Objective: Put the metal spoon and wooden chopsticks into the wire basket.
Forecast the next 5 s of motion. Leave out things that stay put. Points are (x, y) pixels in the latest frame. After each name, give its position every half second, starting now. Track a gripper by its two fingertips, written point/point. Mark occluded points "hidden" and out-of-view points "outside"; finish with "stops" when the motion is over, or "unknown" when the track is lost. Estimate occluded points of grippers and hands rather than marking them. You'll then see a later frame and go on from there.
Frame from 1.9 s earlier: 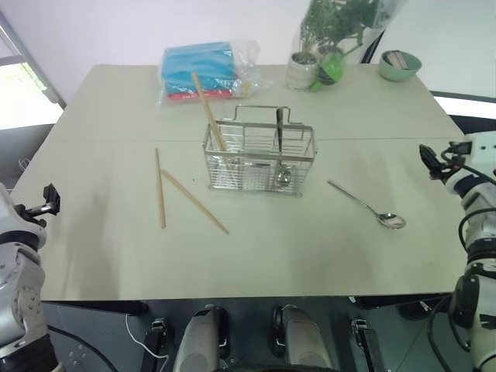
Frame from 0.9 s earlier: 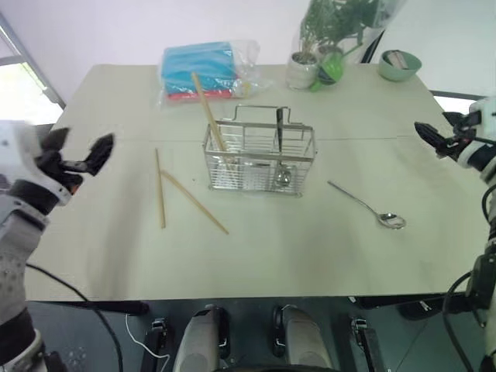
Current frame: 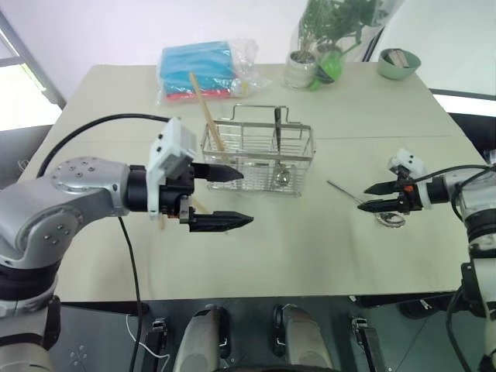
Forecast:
metal spoon: (370, 207) (372, 205) (387, 152) (332, 133) (277, 115) (283, 157) (285, 157) (290, 157) stops
wooden chopstick: (160, 188) (160, 188) (158, 191) (159, 189) (160, 188) (160, 188) (160, 188) (164, 186) (164, 187) (159, 183) (135, 162)
left gripper: (243, 176)/(254, 219) (242, 169)/(252, 212) (233, 153)/(246, 193) (229, 135)/(245, 174) (226, 117)/(243, 155) (188, 88)/(216, 115) (111, 109)/(153, 118) (127, 146)/(157, 147) (149, 154)/(174, 153) (153, 154)/(164, 153) (126, 126)/(133, 126)
right gripper: (357, 207)/(363, 191) (354, 199)/(357, 195) (374, 143)/(377, 141) (323, 122)/(327, 119) (272, 101)/(278, 96) (316, 64)/(329, 45) (333, 135)/(327, 99) (320, 180)/(313, 142) (321, 179)/(316, 144) (320, 180)/(318, 146) (322, 179)/(321, 146)

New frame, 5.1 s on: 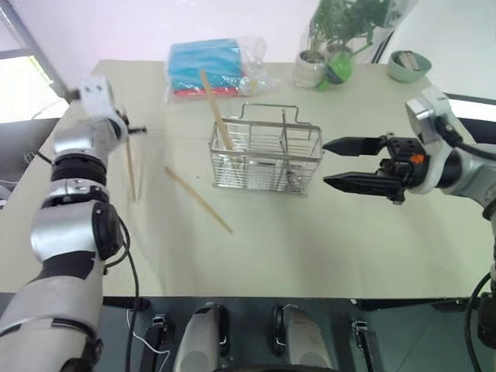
wooden chopstick: (129, 157) (198, 50) (243, 91) (225, 113) (223, 116) (221, 116) (222, 121) (221, 117) (239, 117) (242, 117) (246, 116)
wooden chopstick: (199, 199) (199, 199) (199, 199) (199, 199) (201, 199) (199, 199) (198, 200) (146, 167) (201, 46) (228, 62) (229, 101)
left gripper: (119, 119)/(126, 119) (172, 0)/(180, 0) (243, 42)/(252, 42) (198, 0)/(229, 0) (107, 101)/(147, 99) (163, 177)/(189, 167) (171, 177)/(177, 174) (122, 143)/(128, 140) outside (219, 0)/(228, 0) (225, 23)/(241, 22)
right gripper: (322, 179)/(322, 146) (334, 169)/(337, 140) (345, 157)/(350, 132) (343, 154)/(349, 133) (335, 165)/(339, 140) (330, 164)/(335, 139) (334, 166)/(339, 140) (335, 164)/(341, 139) (334, 163)/(340, 139) (343, 160)/(351, 137) (343, 160)/(352, 136)

